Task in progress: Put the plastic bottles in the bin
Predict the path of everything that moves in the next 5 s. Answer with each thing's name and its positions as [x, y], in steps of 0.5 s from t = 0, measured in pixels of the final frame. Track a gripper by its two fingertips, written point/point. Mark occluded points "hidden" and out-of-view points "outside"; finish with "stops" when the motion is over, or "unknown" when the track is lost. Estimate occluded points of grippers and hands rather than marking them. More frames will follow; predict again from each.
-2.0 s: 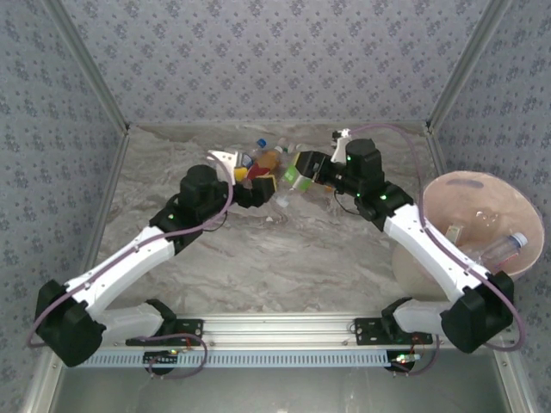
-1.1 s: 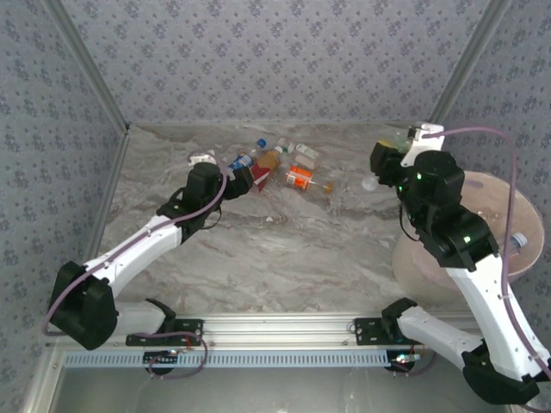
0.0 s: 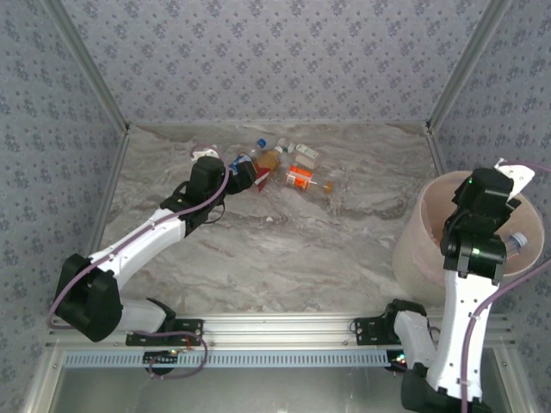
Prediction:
orange-label clear bottle: [304, 180] [304, 180] [304, 180] [304, 180] [304, 180] [304, 180] [305, 181] [307, 188] [336, 170] [365, 151] hidden
robot's left gripper: [222, 177]/[248, 167] [223, 178]/[249, 168] [222, 180]/[248, 170] [213, 186]/[238, 173] [209, 194]/[233, 180] [199, 199]/[224, 184] [196, 200]/[221, 184] [197, 201]/[222, 185] [203, 199]/[227, 183] [209, 200]/[232, 183] [218, 199]/[241, 184]
robot's right gripper: [484, 181]/[504, 194] [487, 193]/[510, 222] [481, 179]/[510, 212] [379, 149]/[412, 154] [302, 174]/[328, 160] [287, 186]/[303, 166] [290, 190]/[302, 173] [292, 189]/[301, 177] [298, 163]/[310, 149] [352, 132]/[374, 123] [455, 139]/[484, 144]

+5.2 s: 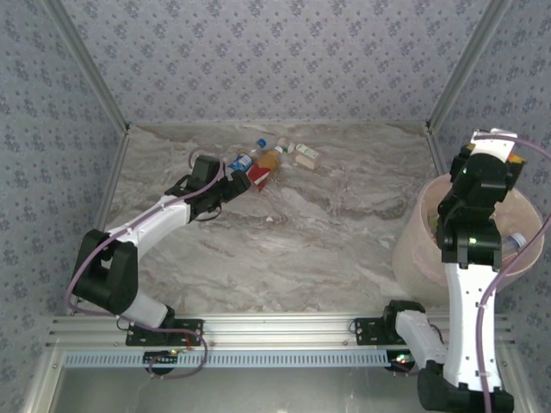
green-label clear bottle: [445, 229] [443, 223] [442, 219] [442, 219] hidden hidden [442, 218] stops
red-label amber tea bottle: [264, 168] [264, 168] [264, 168] [264, 168] [265, 168] [266, 169] [267, 180] [277, 176] [287, 169] [294, 169] [298, 170]
robot's left gripper: [221, 197]/[244, 182] [225, 192]/[248, 178] [226, 186]/[251, 174] [247, 174]/[275, 177] [245, 173]/[268, 182] [249, 178]/[266, 184] [249, 192]/[266, 197] [257, 198]/[274, 202] [276, 186]/[289, 192] [283, 186]/[295, 193] [284, 185]/[299, 193]
robot's right gripper: [482, 149]/[510, 158] [514, 182]/[539, 196] [480, 172]/[520, 187] [380, 151]/[417, 146] [367, 158]/[402, 151] [366, 161]/[400, 156] [340, 172]/[369, 163] [309, 166]/[338, 165] [297, 156]/[321, 162] [287, 155]/[306, 165] [290, 155]/[303, 162]

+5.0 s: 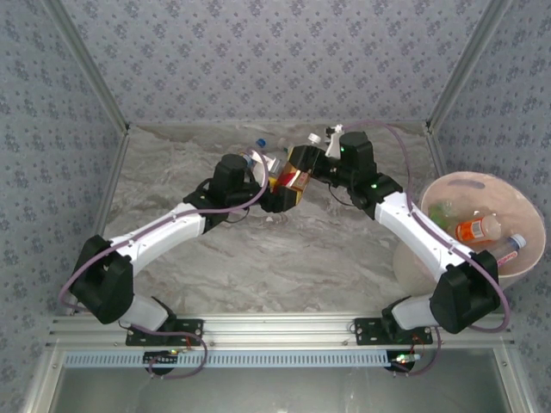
red-label amber tea bottle: [298, 170] [313, 173] [347, 166] [437, 164] [467, 175] [456, 195] [448, 211] [451, 211] [454, 211] stops
robot's left gripper: [284, 185]/[299, 193] [276, 177]/[296, 188] [228, 168]/[254, 167] [221, 174]/[246, 169] [233, 171]/[256, 165] [235, 171]/[258, 165] [236, 171]/[260, 165] [239, 173]/[262, 166] [236, 174]/[261, 166] [220, 169]/[247, 160] [217, 167]/[245, 168]
robot's right gripper: [290, 155]/[303, 162] [303, 158]/[319, 162] [338, 148]/[357, 149] [412, 135]/[440, 138] [496, 158]/[524, 174] [467, 173]/[486, 190] [460, 176]/[491, 206] [453, 165]/[484, 192] [448, 172]/[478, 198] [400, 148]/[434, 162] [364, 150]/[396, 155]

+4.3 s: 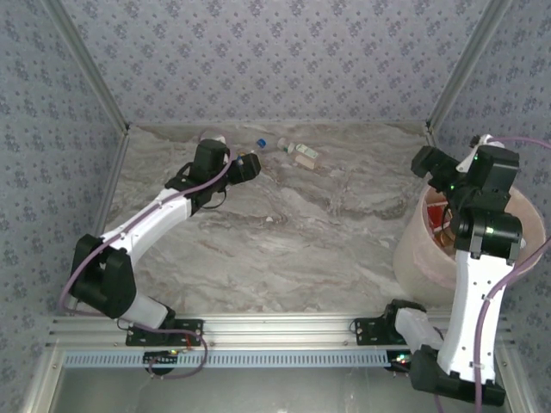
blue-capped water bottle: [244, 161] [244, 161] [244, 162] [253, 162] [263, 163] [273, 163] [297, 163] [311, 163] [339, 155] [428, 155] [501, 172]
robot's left gripper: [228, 171]/[254, 162] [215, 168]/[243, 165] [220, 158]/[246, 165] [224, 170]/[244, 177] [229, 183]/[242, 187] [265, 181]/[278, 184] [298, 181]/[304, 184] [310, 185]/[315, 190] [310, 179]/[320, 191] [295, 168]/[311, 183] [294, 172]/[310, 184]
robot's right gripper: [426, 155]/[460, 175] [369, 149]/[401, 156] [365, 148]/[397, 152] [363, 150]/[395, 153] [357, 151]/[390, 154] [344, 155]/[371, 162] [309, 156]/[331, 158] [298, 151]/[314, 153] [306, 154]/[319, 154] [429, 135]/[455, 137] [501, 177]/[528, 189]

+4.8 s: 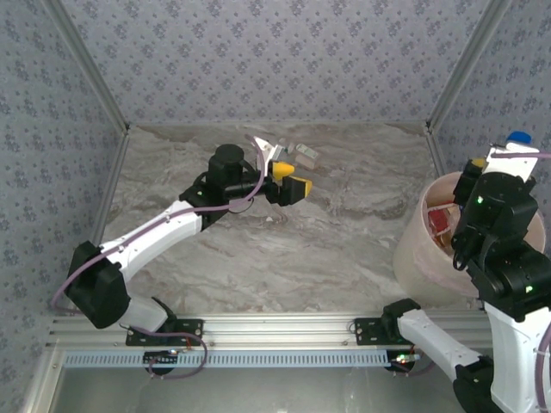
blue-capped water bottle: [501, 172] hidden hidden hidden [469, 211] [480, 219] [490, 230] [490, 238] [491, 243] stops
robot's left gripper: [294, 170]/[310, 184] [295, 177]/[311, 188] [296, 177]/[312, 188] [297, 178]/[314, 187] [298, 177]/[315, 184] [299, 178]/[316, 184] [299, 179]/[316, 184] [299, 178]/[317, 183] [299, 178]/[317, 183] [287, 175]/[309, 179] [260, 172]/[285, 168]
robot's right gripper: [483, 162]/[512, 170] [500, 187]/[524, 201] [476, 196]/[504, 220] [474, 189]/[515, 218] [430, 178]/[467, 199] [460, 188]/[497, 215] [476, 204]/[513, 234] [458, 203]/[494, 231] [460, 203]/[491, 234] [454, 183]/[485, 214] [385, 151]/[422, 163]

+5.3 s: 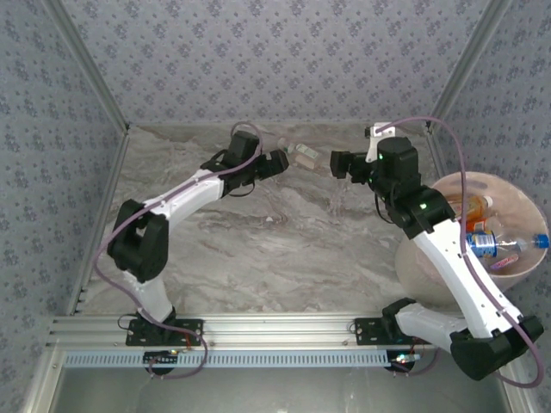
white-label small clear bottle: [300, 153] [300, 153] [300, 153] [300, 154] [295, 156] [348, 147] [402, 139] [444, 132] hidden hidden [461, 183]
robot's left gripper: [258, 173]/[282, 162] [240, 189]/[264, 174] [218, 196]/[241, 179] [211, 197]/[234, 180] [211, 197]/[234, 180] [212, 202]/[234, 185] [215, 200]/[237, 183] [219, 199]/[240, 182] [221, 200]/[242, 183] stops
robot's right gripper: [339, 152]/[375, 151] [310, 156]/[339, 149] [304, 154]/[326, 144] [290, 163]/[310, 152] [287, 164]/[303, 155] [302, 150]/[315, 144] [338, 132]/[358, 127] [446, 156]/[473, 163] [477, 182]/[512, 208] [448, 157]/[488, 177] [445, 140]/[480, 158]

